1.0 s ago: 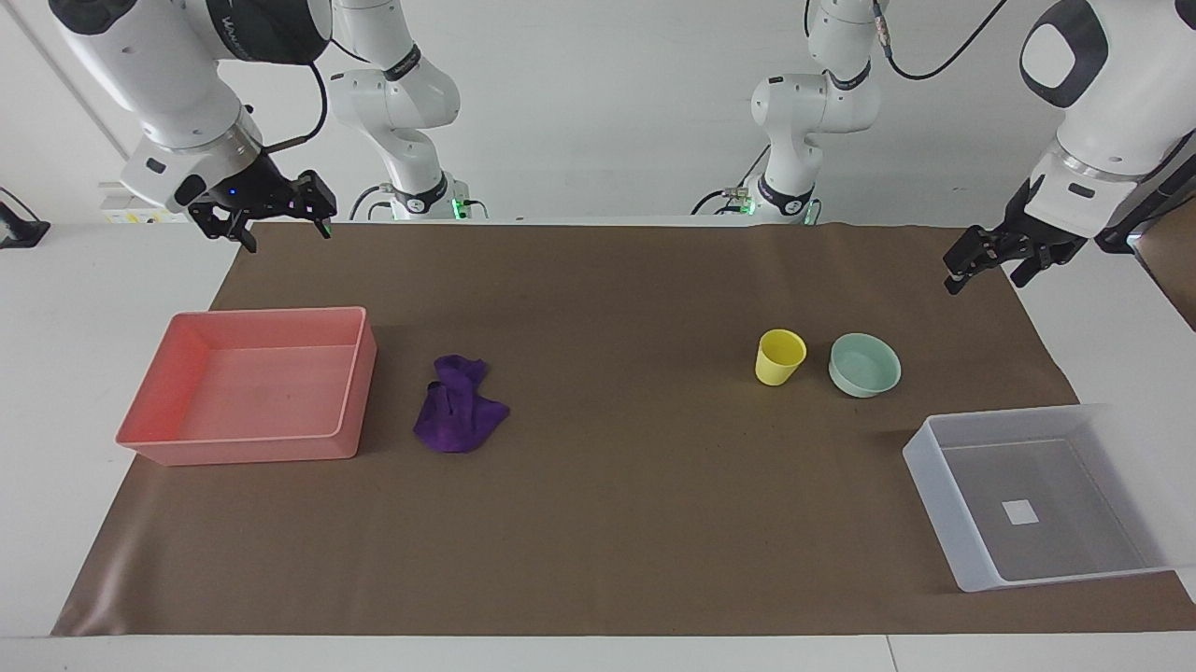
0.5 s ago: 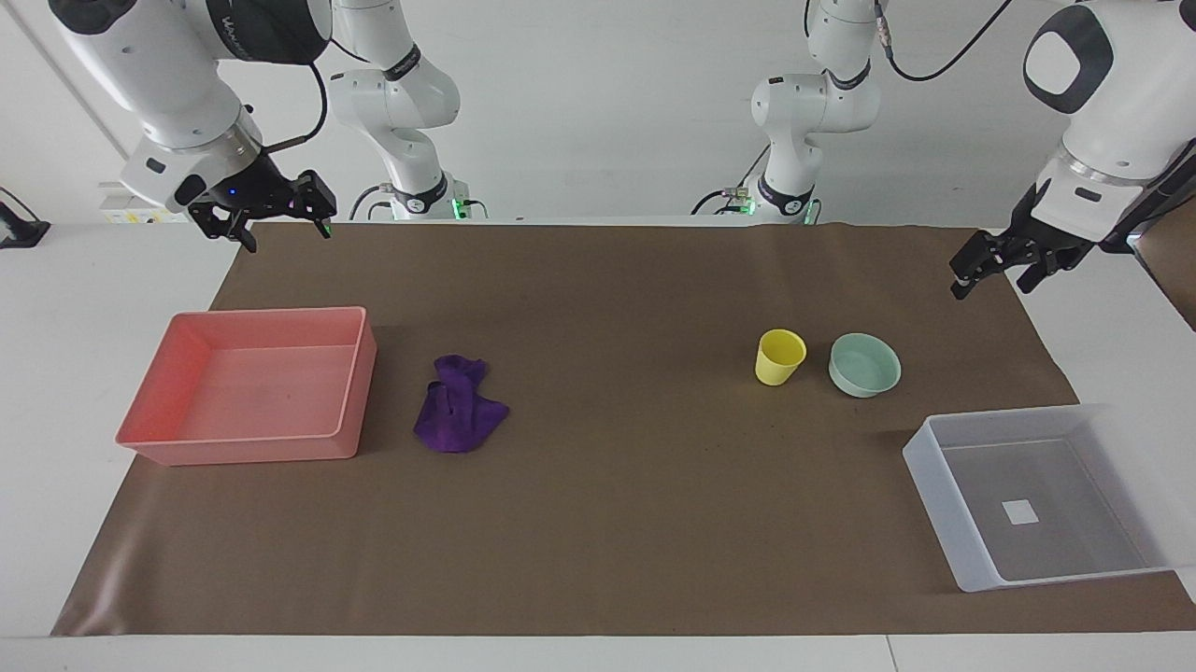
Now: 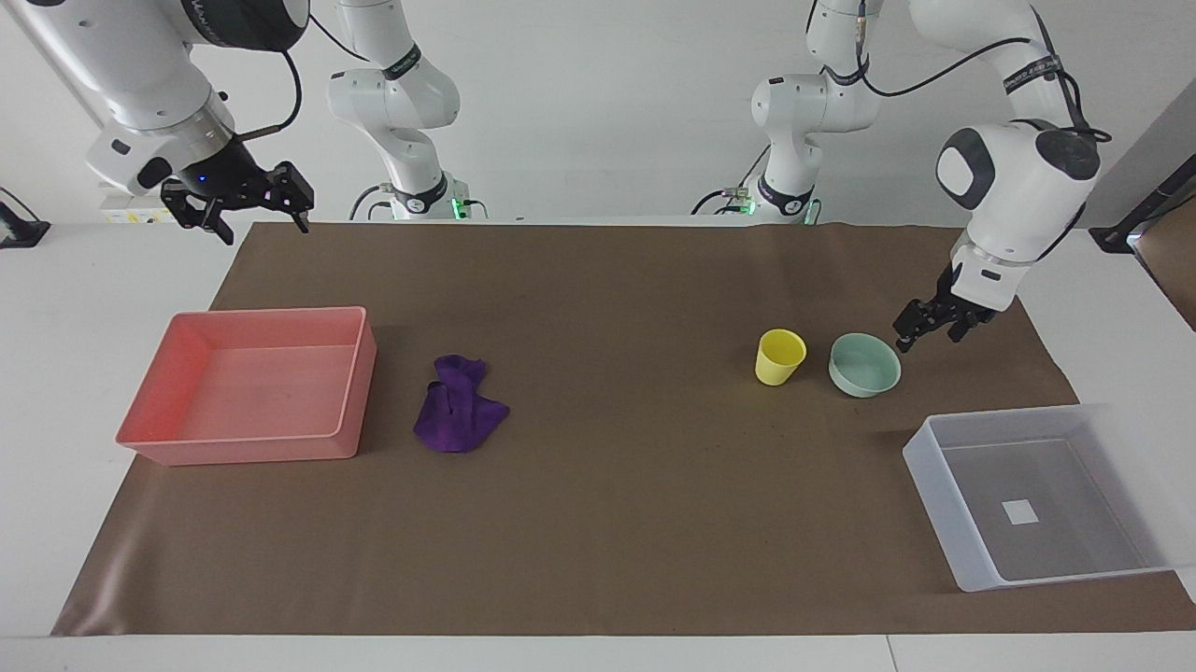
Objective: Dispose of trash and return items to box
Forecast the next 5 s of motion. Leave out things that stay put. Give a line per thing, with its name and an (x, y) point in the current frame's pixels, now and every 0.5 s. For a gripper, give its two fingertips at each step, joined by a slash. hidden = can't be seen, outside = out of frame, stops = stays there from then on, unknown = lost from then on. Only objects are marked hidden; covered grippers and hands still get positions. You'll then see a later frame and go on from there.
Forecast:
purple cloth: (460, 405) (460, 405) (460, 405) (460, 405) (448, 406) (391, 393) (290, 365) (280, 375) (293, 390) stops
mint green bowl: (863, 364) (863, 364) (861, 365) (865, 348) (922, 339) (1037, 422) (1026, 500) (1019, 515) stops
robot's left gripper: (903, 351)/(951, 342) (872, 373)/(915, 363) (869, 379)/(894, 373) (879, 361)/(881, 361) (945, 331)/(947, 330) (1063, 428)/(1065, 427) (1044, 499)/(1047, 497) (1040, 496)/(1075, 476) (911, 353)/(961, 344) (800, 346)/(847, 343) (792, 355)/(814, 354)
robot's right gripper: (233, 239)/(302, 229) (287, 305)/(354, 292) (373, 379)/(432, 367) (416, 407)/(462, 396) (441, 417)/(451, 414) (381, 386)/(387, 385) (260, 363)/(267, 363) (265, 372)/(275, 371) (242, 368)/(294, 362) (257, 338)/(317, 332) (234, 271)/(300, 265)

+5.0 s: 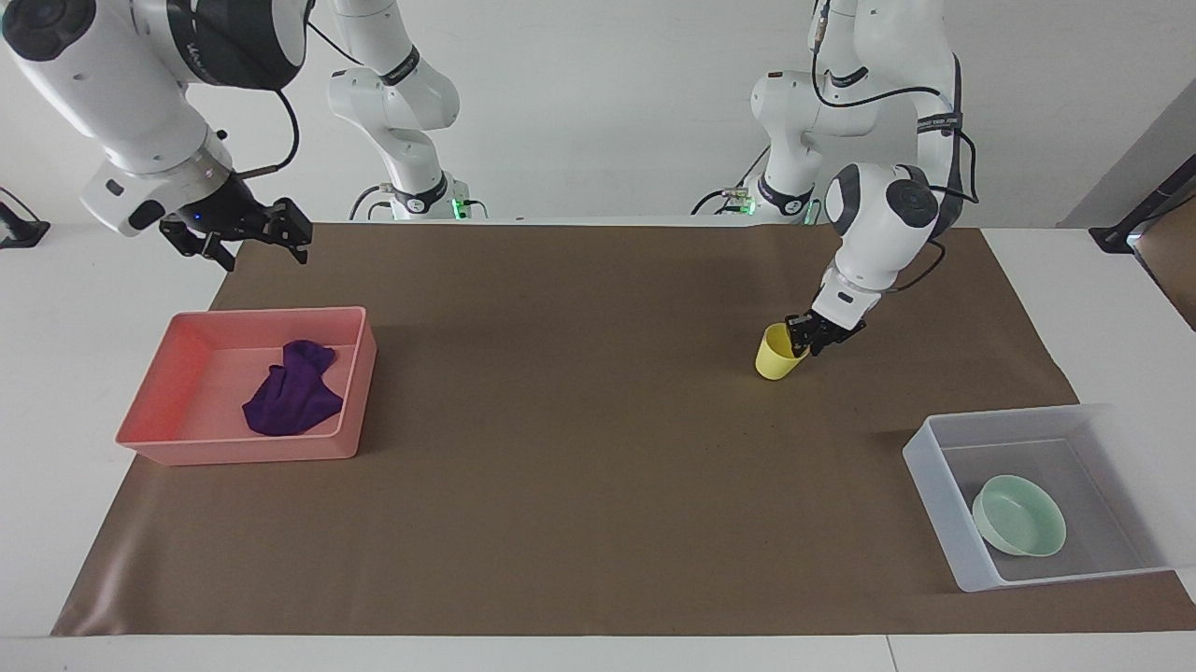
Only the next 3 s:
yellow cup: (779, 351) (798, 352) (963, 436) (1027, 489) (1024, 506) stops
robot's left gripper: (793, 356)/(813, 354) (818, 349)/(820, 349) (1029, 410)/(1031, 410) (1039, 487)/(1040, 486) (1044, 505)/(1064, 492) (1014, 423)/(1059, 405) (926, 296)/(984, 289)
robot's right gripper: (234, 267)/(300, 261) (236, 229)/(305, 223) stops

